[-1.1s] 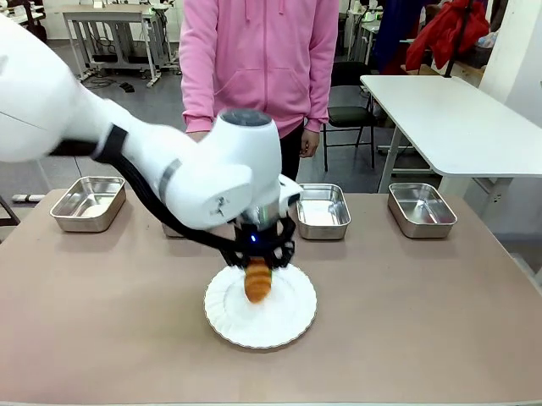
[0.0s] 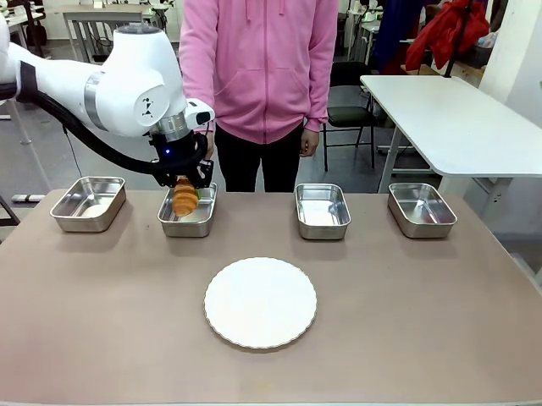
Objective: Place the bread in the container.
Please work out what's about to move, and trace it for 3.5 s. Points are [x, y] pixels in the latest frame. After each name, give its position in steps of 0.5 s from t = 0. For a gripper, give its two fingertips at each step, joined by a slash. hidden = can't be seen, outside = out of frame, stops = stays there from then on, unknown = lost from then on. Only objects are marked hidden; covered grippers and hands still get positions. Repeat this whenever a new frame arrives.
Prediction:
golden croissant: [185, 195] [186, 197] [187, 195] [191, 201] [194, 207] stops
robot's left gripper: [199, 199]/[183, 198] [199, 203]/[184, 201] [202, 197]/[179, 195] [209, 194]/[177, 192] [210, 194]/[178, 191] [210, 194]/[177, 191] [195, 197]/[157, 196] [193, 230]/[150, 227]

